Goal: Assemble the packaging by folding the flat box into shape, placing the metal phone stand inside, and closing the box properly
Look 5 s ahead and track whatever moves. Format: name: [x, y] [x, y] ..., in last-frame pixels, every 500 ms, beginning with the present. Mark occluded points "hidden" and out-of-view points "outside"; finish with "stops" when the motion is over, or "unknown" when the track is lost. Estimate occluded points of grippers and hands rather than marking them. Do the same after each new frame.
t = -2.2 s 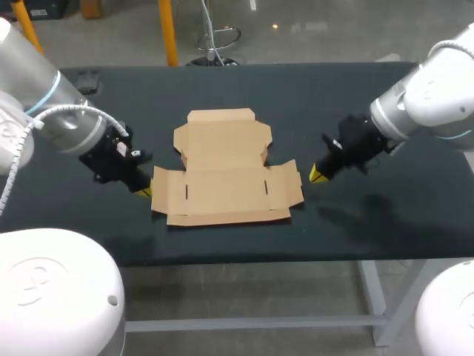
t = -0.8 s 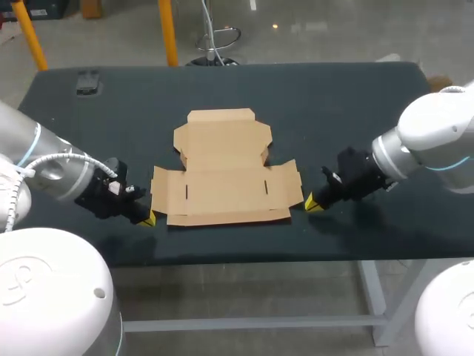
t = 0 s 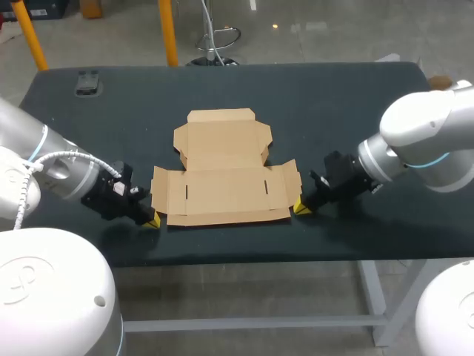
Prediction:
robot's left gripper: [154, 222] [154, 225] [156, 225] [157, 224] [164, 220] [167, 216] [169, 216] [172, 212] [177, 210] [183, 211] [188, 212]
robot's right gripper: [300, 210] [297, 214] [293, 213] [291, 212] [290, 211] [288, 209] [285, 205] [281, 204] [278, 203] [273, 204] [271, 204]

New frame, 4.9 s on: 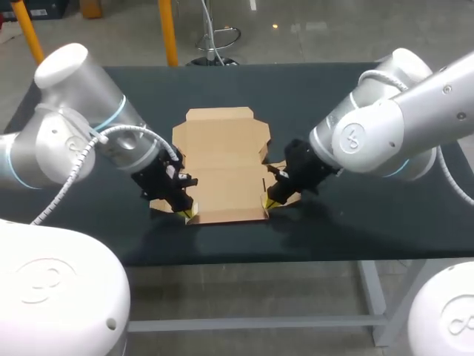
robot's left gripper: [188, 212] [190, 213] [193, 215] [195, 218] [190, 202] [175, 183] [163, 164] [163, 164] [162, 153] [159, 132] [159, 124]
robot's right gripper: [271, 204] [267, 208] [263, 212] [263, 215] [271, 201] [285, 178] [303, 157] [304, 156] [308, 141] [299, 131] [290, 130]

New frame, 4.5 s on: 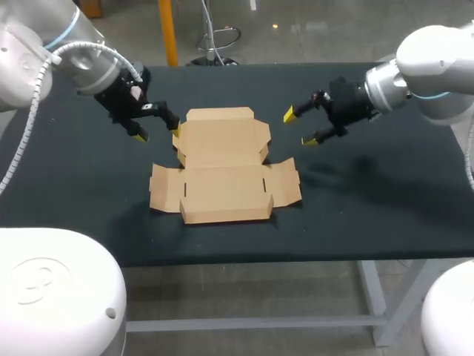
brown cardboard box: [224, 169] [224, 169] [224, 169] [224, 169] [223, 169] [222, 169] [219, 170] [224, 167] [230, 163] [231, 160] [232, 156]
robot's left gripper: [159, 133] [159, 125] [156, 123] [154, 125] [151, 125] [148, 125] [149, 126] [151, 122] [152, 123] [153, 121] [147, 114]
robot's right gripper: [299, 131] [291, 130] [282, 130] [273, 128] [265, 129] [262, 131] [255, 133] [260, 124] [268, 120] [270, 115] [276, 110]

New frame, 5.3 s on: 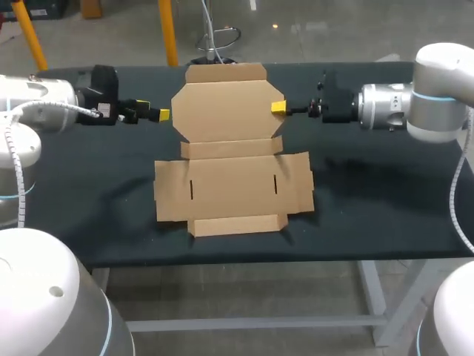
brown cardboard box: [232, 154] [233, 151] [230, 145] [227, 142] [225, 138] [224, 137] [224, 135] [224, 134] [226, 130] [229, 120] [232, 110]
robot's left gripper: [153, 110] [163, 105] [180, 102] [189, 101] [195, 100] [198, 99] [197, 99] [197, 99] [197, 97] [199, 88] [204, 77]
robot's right gripper: [277, 109] [278, 105] [276, 100] [273, 97] [272, 94] [272, 93] [272, 92] [272, 92] [278, 94] [303, 102] [322, 118]

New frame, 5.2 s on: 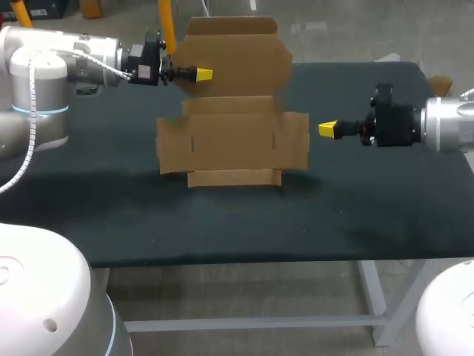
brown cardboard box: [233, 106] [233, 103] [233, 87] [239, 91] [244, 103] [246, 108] [246, 109] stops
robot's left gripper: [206, 73] [206, 69] [206, 60] [212, 62] [215, 76] [216, 82] [218, 81] [217, 87] stops
robot's right gripper: [326, 129] [327, 130] [324, 135] [333, 160] [332, 175] [322, 180] [306, 179] [293, 180] [289, 179] [267, 189] [253, 184]

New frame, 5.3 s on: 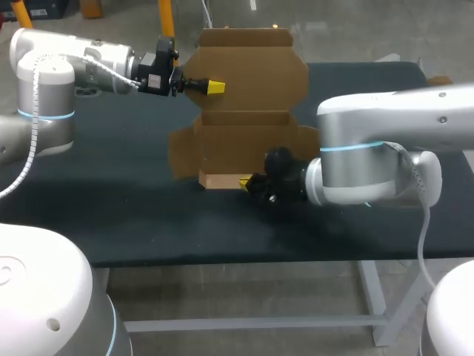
brown cardboard box: [246, 112] [246, 113] [246, 114] [246, 115] [247, 119] [247, 124] [247, 130] [247, 132] stops
robot's left gripper: [218, 86] [218, 86] [218, 87] [219, 90] [220, 95] [219, 105] [218, 115] [219, 120] [218, 124] stops

